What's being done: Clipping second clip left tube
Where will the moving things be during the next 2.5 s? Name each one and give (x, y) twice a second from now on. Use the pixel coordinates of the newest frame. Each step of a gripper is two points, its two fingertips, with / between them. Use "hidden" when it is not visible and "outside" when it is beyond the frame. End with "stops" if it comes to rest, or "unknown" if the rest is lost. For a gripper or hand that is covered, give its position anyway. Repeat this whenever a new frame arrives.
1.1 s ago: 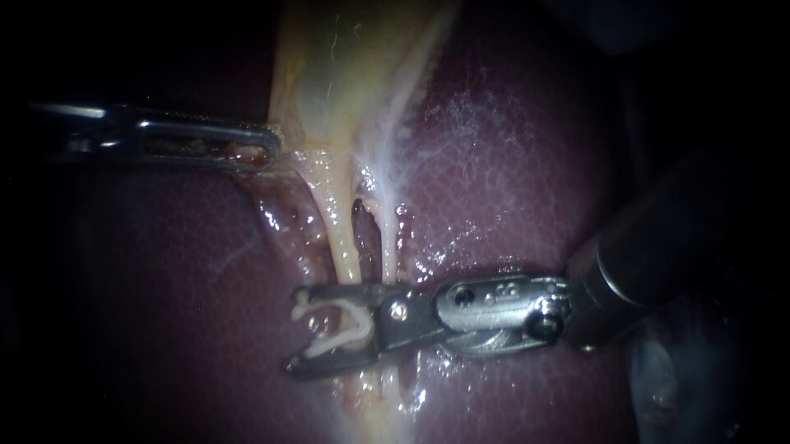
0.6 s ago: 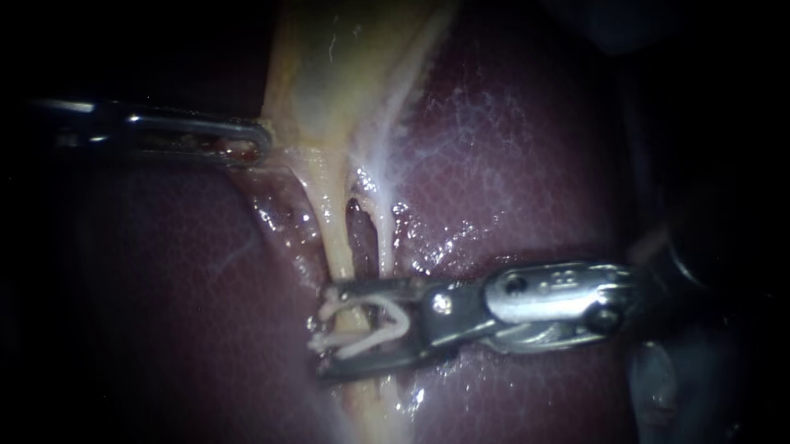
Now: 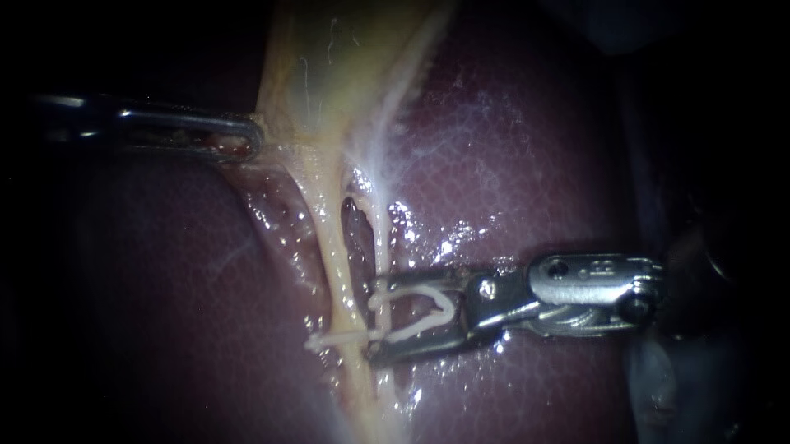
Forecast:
white surgical clip: (413, 311) (396, 308) (365, 316) (349, 317) (340, 313) (331, 312)
right gripper: (372, 284)/(369, 355) (358, 285)/(352, 346) (327, 297)/(319, 357) (304, 301)/(305, 359) (291, 305)/(295, 347) (283, 312)/(284, 334)

